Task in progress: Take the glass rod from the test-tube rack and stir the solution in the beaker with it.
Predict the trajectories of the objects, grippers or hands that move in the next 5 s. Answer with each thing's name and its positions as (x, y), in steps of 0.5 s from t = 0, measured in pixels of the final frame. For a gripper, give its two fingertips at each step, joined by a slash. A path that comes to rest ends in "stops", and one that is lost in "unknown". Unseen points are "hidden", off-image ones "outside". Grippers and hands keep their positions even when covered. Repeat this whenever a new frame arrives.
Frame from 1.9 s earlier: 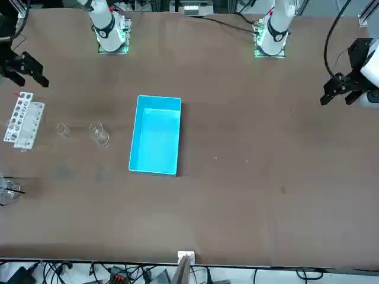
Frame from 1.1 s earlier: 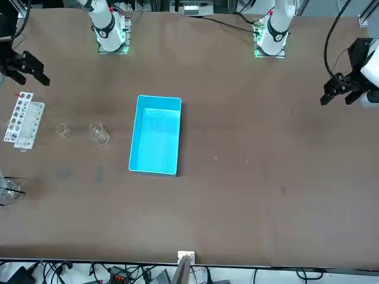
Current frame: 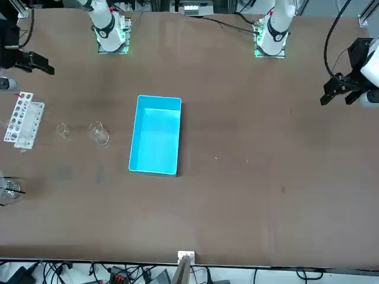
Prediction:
left gripper: (53, 73)/(31, 72) (37, 82)/(18, 78) (7, 95)/(3, 95) (7, 95)/(5, 97) (14, 101)/(12, 103) (21, 107)/(19, 109) (25, 111)/(23, 113) (25, 112)/(24, 114) (24, 111)/(24, 114) (23, 110)/(23, 113) (22, 110)/(21, 112)

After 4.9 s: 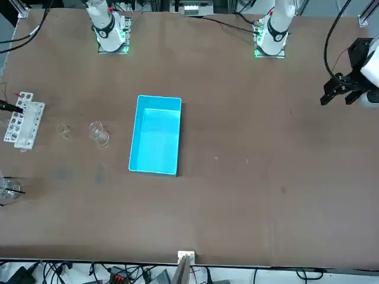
glass rod: (25, 113) (21, 112) (14, 107) (9, 103) hidden (62, 115) (77, 122) (86, 128) (91, 128) (95, 128) (99, 131)
left gripper: (23, 110)/(23, 112) (17, 109)/(16, 112) (9, 104)/(8, 107) (4, 99)/(2, 102) outside (57, 111)/(56, 114) (73, 118)/(72, 121) (84, 125)/(83, 127) (88, 125)/(87, 128) (93, 125)/(92, 128) (98, 128)/(97, 130)

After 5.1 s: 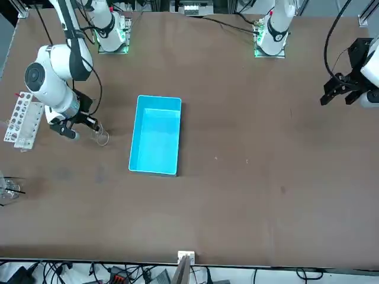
glass rod: (100, 131) (100, 136) (95, 136) (92, 133) (93, 131) (97, 133) (100, 135) (94, 138) (92, 134) (94, 131) (97, 134)
left gripper: (99, 128)/(97, 131) (99, 134)/(97, 136) (93, 134)/(91, 136) (90, 130)/(88, 133) (91, 128)/(90, 130) (95, 130)/(93, 133) (99, 133)/(97, 135) (91, 136)/(89, 138) (89, 132)/(87, 134) (92, 128)/(90, 131) (95, 132)/(93, 134)

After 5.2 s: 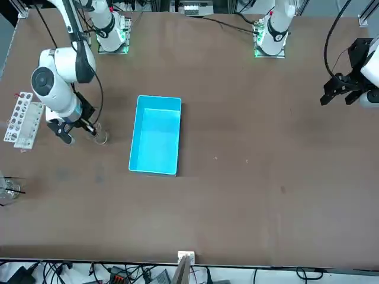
glass rod: (98, 135) (90, 133) (65, 123) (34, 114) (10, 112) (6, 109) (6, 107) (8, 109) (12, 110) (15, 111) (17, 111)
left gripper: (97, 133)/(95, 135) (87, 130)/(85, 132) (61, 120)/(58, 122) (28, 110)/(25, 112) outside outside outside outside (5, 104)/(2, 106) (7, 105)/(5, 108) (10, 106)/(8, 109)

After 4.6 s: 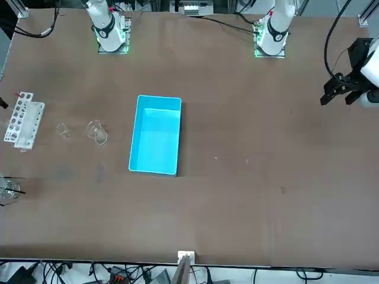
glass rod: (15, 111) (17, 112) (20, 112) (22, 113) (23, 115) stops
left gripper: (8, 106)/(6, 108) (11, 106)/(8, 109) (13, 106)/(11, 109) (17, 109)/(14, 111) (19, 111)/(17, 114) (21, 113)/(19, 116) (17, 109)/(15, 112) (14, 102)/(11, 104) (21, 97)/(6, 99) (44, 103)/(19, 103) (54, 99)/(30, 97)

